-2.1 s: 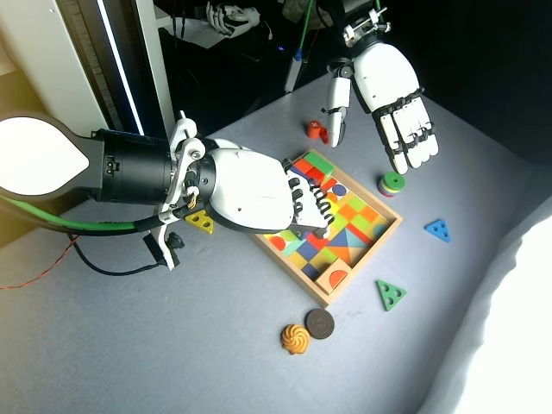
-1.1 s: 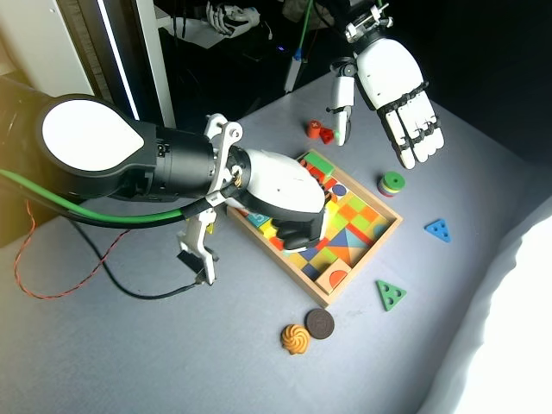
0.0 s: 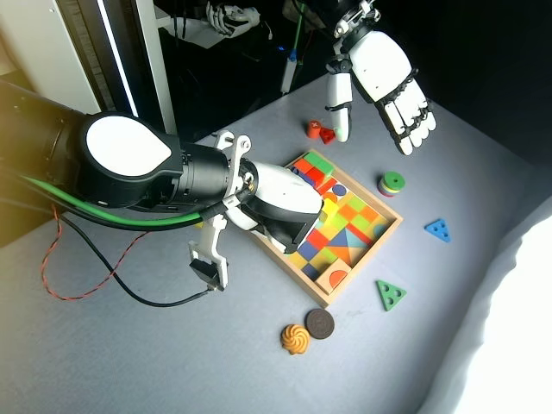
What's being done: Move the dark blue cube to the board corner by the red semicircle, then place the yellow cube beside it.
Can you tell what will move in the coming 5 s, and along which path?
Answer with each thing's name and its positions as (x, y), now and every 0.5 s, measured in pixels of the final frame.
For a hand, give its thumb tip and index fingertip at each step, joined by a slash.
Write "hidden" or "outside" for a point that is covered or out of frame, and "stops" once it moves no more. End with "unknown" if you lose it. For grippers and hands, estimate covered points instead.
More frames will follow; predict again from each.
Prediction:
left robot hand: (289, 219)/(311, 215) (291, 224)/(308, 217) (292, 224)/(310, 217) (292, 225)/(309, 218) (291, 232)/(308, 226) (294, 246)/(312, 241) (300, 262)/(317, 255) (301, 265)/(318, 258) (300, 265)/(320, 258) (301, 250)/(324, 243) (303, 226)/(329, 219)

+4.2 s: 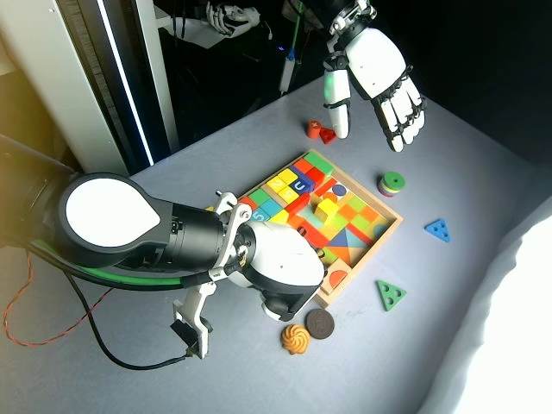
left robot hand: (300, 265)/(320, 258) (302, 241)/(326, 234) (304, 223)/(331, 216) (309, 216)/(333, 210) (313, 209)/(336, 203) (315, 210)/(334, 204) (315, 210)/(334, 204) (310, 208)/(329, 202) (307, 217)/(326, 211) (305, 230)/(325, 225) (308, 241)/(328, 235)

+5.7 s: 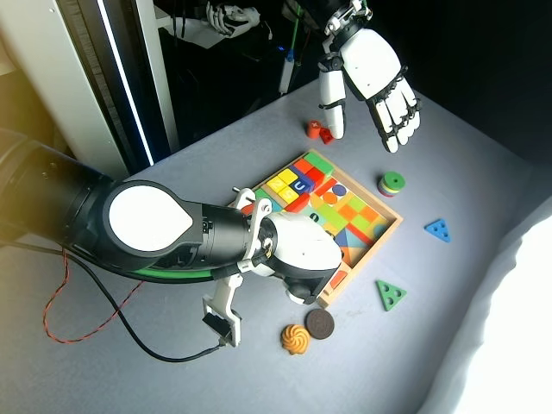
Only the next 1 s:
left robot hand: (311, 256)/(331, 250) (311, 258)/(333, 251) (331, 252)/(357, 247)

